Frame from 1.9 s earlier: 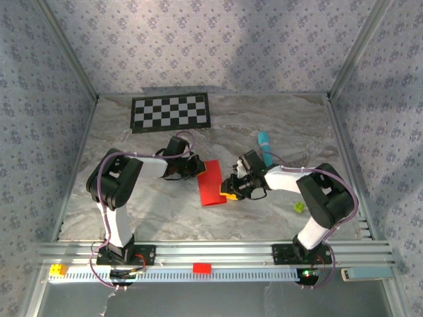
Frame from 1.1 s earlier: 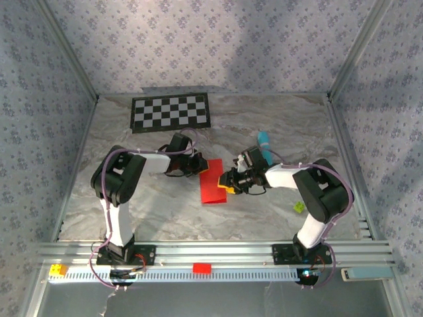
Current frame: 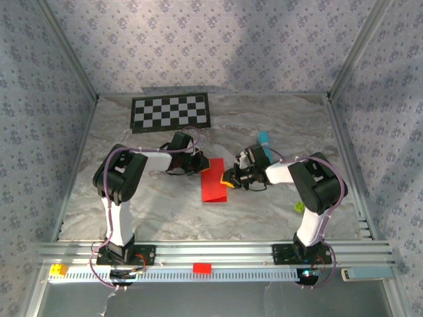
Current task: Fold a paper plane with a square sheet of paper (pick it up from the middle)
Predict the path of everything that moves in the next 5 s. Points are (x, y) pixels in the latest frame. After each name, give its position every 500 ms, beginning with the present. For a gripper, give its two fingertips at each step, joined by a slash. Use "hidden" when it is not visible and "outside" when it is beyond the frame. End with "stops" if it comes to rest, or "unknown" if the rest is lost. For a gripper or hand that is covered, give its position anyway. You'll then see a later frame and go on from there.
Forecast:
robot's left gripper: (209, 168)/(210, 167) (205, 158)/(212, 155) (205, 177)/(214, 179) (215, 186)/(225, 194) (219, 188)/(228, 198) (219, 188)/(224, 194) (221, 190)/(221, 190) (219, 186)/(219, 186) (214, 184)/(214, 184) stops
robot's right gripper: (221, 181)/(222, 182) (222, 180)/(222, 180) (221, 178)/(221, 179) (221, 177)/(221, 177) (221, 177)/(221, 177) (221, 177)/(221, 177) (221, 177)/(222, 177) (230, 172)/(234, 176) (230, 179)/(231, 180) (221, 188)/(221, 188) (229, 189)/(229, 189)

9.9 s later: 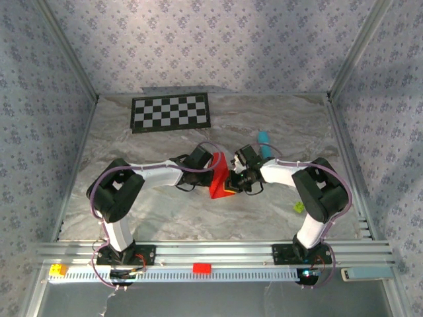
robot's right gripper: (226, 189)/(226, 189) (226, 189)/(226, 189) (225, 183)/(225, 183) (217, 177)/(217, 177) (215, 179)/(215, 179) (217, 182)/(217, 182) (221, 175)/(221, 175) (224, 173)/(224, 173) (227, 173)/(227, 173) (233, 169)/(233, 169) (220, 173)/(220, 173)

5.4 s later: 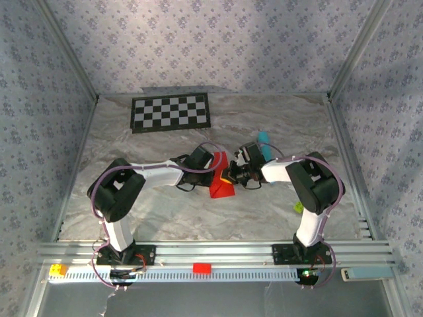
robot's left gripper: (209, 180)/(209, 180) (202, 173)/(208, 173) (221, 181)/(221, 181) (222, 190)/(222, 190) (220, 192)/(220, 192) (217, 194)/(217, 194) (213, 197)/(213, 197) (217, 182)/(217, 182) (216, 190)/(216, 190) stops

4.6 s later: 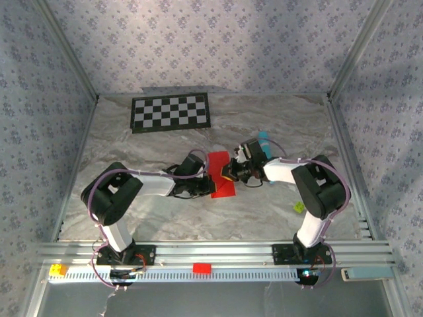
robot's left gripper: (215, 191)/(215, 191) (215, 191)/(215, 191) (215, 191)/(215, 191) (214, 191)/(214, 191) (224, 176)/(224, 176) (221, 184)/(221, 184) (218, 187)/(218, 187) (223, 183)/(223, 183) (217, 193)/(217, 193) (210, 199)/(210, 199) (213, 181)/(213, 181)
robot's right gripper: (221, 175)/(221, 175) (221, 180)/(221, 180) (232, 170)/(232, 170) (227, 175)/(227, 175) stops

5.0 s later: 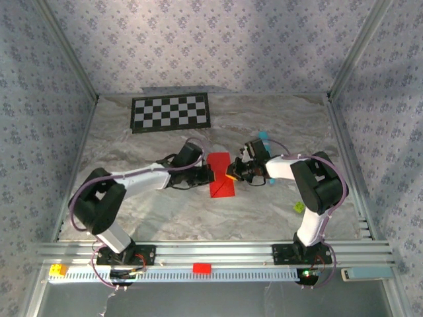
red paper: (221, 175) (221, 176) (221, 176) (221, 177) (221, 177) (221, 177) (220, 176) (221, 177) (221, 177) (227, 173) (236, 167)
robot's left gripper: (213, 180)/(213, 180) (213, 180)/(213, 180) (213, 185)/(213, 185) (213, 185)/(213, 185) (213, 185)/(213, 185) (213, 185)/(213, 185) (213, 185)/(213, 185) (213, 185)/(213, 185) (213, 186)/(213, 186) (211, 179)/(215, 178) (193, 172)/(199, 170)
robot's right gripper: (227, 174)/(228, 175) (228, 172)/(230, 173) (232, 187)/(236, 189) (231, 189)/(236, 191) (227, 188)/(233, 191) (223, 178)/(230, 183) (222, 173)/(228, 177) (223, 172)/(227, 175) (225, 172)/(226, 173) (229, 170)/(229, 170) (241, 161)/(241, 161)

